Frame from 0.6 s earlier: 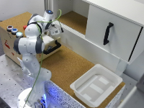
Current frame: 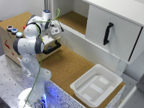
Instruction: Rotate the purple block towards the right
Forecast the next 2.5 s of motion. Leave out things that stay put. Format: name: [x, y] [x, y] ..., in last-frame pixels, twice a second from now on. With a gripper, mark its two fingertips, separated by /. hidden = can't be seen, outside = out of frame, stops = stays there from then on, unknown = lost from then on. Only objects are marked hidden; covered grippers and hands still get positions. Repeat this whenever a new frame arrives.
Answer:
gripper: [49, 35]/[42, 37] [48, 38]/[41, 40] [47, 39]/[41, 41] [46, 41]/[40, 43] [43, 41]/[38, 43] [40, 41]/[38, 42]

